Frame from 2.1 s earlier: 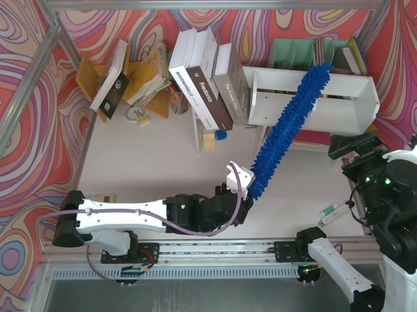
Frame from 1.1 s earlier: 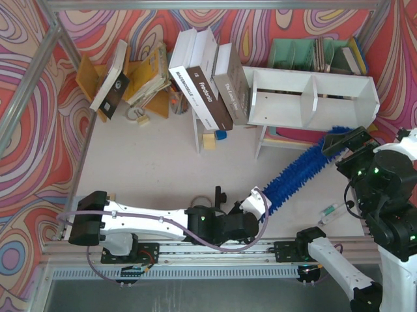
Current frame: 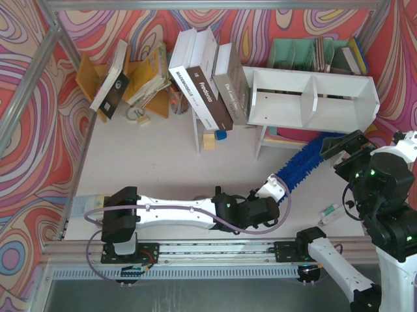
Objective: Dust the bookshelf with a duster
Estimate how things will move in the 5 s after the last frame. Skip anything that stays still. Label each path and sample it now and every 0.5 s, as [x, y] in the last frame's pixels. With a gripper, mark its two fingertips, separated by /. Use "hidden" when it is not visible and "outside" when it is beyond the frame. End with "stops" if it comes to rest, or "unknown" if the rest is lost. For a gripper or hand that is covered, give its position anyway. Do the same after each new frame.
blue fluffy duster: [306, 162] [316, 157] [312, 158] [316, 153] [318, 154] [314, 166] [298, 163] [276, 158] [264, 157] stops
robot's left gripper: [256, 208]/[261, 213] [267, 207]/[272, 212] [264, 203]/[270, 208] [269, 203]/[275, 208] [279, 203]/[284, 207] [270, 215]/[275, 220] [259, 208]/[265, 212] [239, 206]/[245, 209] [240, 206]/[246, 209] [248, 207]/[254, 210] [236, 204]/[243, 207]
robot's right gripper: [326, 140]/[348, 156] [326, 140]/[348, 156] [326, 140]/[348, 156] [326, 140]/[348, 156] [325, 140]/[347, 157] [325, 141]/[347, 157] [325, 141]/[347, 157] [325, 141]/[347, 157] [325, 141]/[347, 157] [324, 142]/[346, 158] [308, 140]/[333, 149]

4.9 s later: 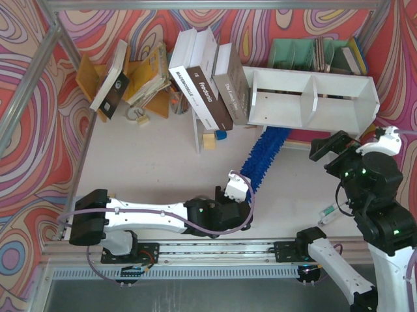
blue fluffy duster: [263, 157] [264, 156] [264, 155] [262, 157] [270, 157] [280, 158] [295, 158] [310, 158] [316, 158] [310, 164] [314, 156]
robot's left gripper: [234, 205]/[241, 208] [245, 202]/[251, 205] [242, 202]/[248, 205] [237, 205]/[243, 207] [249, 207]/[255, 209] [248, 208]/[254, 211] [255, 208]/[261, 212] [274, 204]/[280, 208] [275, 211]/[281, 215] [264, 212]/[270, 216] [271, 205]/[277, 209]
robot's right gripper: [314, 140]/[338, 152] [297, 148]/[324, 148] [288, 163]/[313, 159] [289, 162]/[315, 158] [289, 162]/[315, 158] [290, 161]/[315, 157] [291, 160]/[317, 157] [297, 159]/[324, 157] stops

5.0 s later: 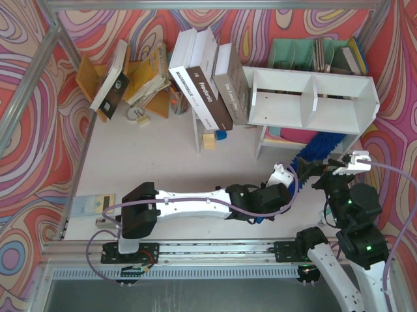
blue fluffy duster: [314, 155] [311, 165] [286, 160] [284, 155] [278, 155] [269, 156] [261, 157] [267, 163] [274, 169] [281, 176] [283, 185]
robot's left gripper: [271, 205]/[277, 209] [264, 215]/[270, 220] [246, 208]/[251, 212] [249, 207]/[255, 210] [235, 201]/[241, 204] [236, 207]/[242, 209] [238, 205]/[244, 207] [238, 204]/[244, 207] [238, 211]/[244, 215] [238, 219]/[244, 224] [234, 226]/[239, 232]

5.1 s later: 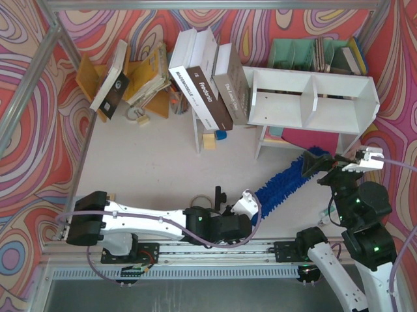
blue fluffy duster: [283, 187] [286, 182] [296, 176] [296, 171] [300, 169] [299, 180] [295, 176] [300, 166] [297, 178] [297, 177] [294, 179]
robot's left gripper: [234, 226]/[238, 231] [235, 221]/[240, 226] [255, 211]/[259, 215] [256, 205]/[260, 209] [264, 203]/[269, 208] [255, 216]/[260, 221] [253, 211]/[258, 215] [263, 202]/[268, 206] [255, 213]/[259, 218] stops

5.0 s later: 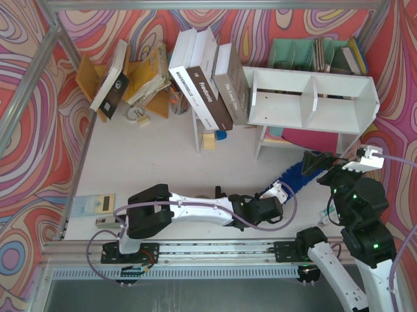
blue fluffy duster: [294, 179] [293, 174] [291, 170] [278, 170] [255, 172] [252, 171] [254, 169] [257, 168] [270, 169] [292, 172] [294, 177]
robot's left gripper: [254, 211]/[258, 216] [258, 205]/[262, 210] [255, 206]/[260, 210] [241, 208]/[246, 212] [223, 208]/[228, 211] [226, 211]/[232, 214] [225, 213]/[231, 217] [227, 210]/[232, 214] [237, 209]/[242, 213] [259, 209]/[264, 214] [258, 214]/[263, 219]

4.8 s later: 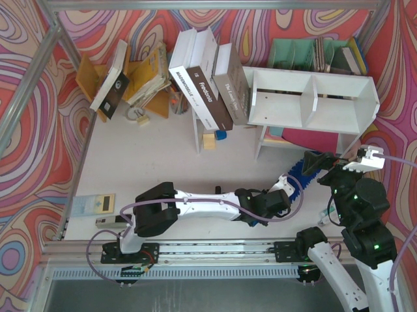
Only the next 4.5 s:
blue fluffy duster: [301, 174] [281, 181] [253, 186] [215, 180] [214, 171] [207, 168] [195, 166] [189, 165] [192, 163] [200, 164]
robot's left gripper: [264, 212]/[269, 217] [241, 215]/[246, 220] [213, 226]/[218, 231] [178, 228]/[184, 232] [179, 220]/[185, 223] [201, 215]/[207, 218] [189, 211]/[195, 213] [178, 208]/[185, 209] [188, 207]/[195, 209] [185, 208]/[192, 208]
robot's right gripper: [307, 151]/[333, 156] [306, 150]/[332, 155] [306, 150]/[332, 155] [306, 149]/[332, 154] [305, 149]/[331, 154] [304, 149]/[329, 154] [302, 149]/[328, 154] [302, 149]/[327, 154] [292, 153]/[317, 154] [280, 160]/[304, 156]

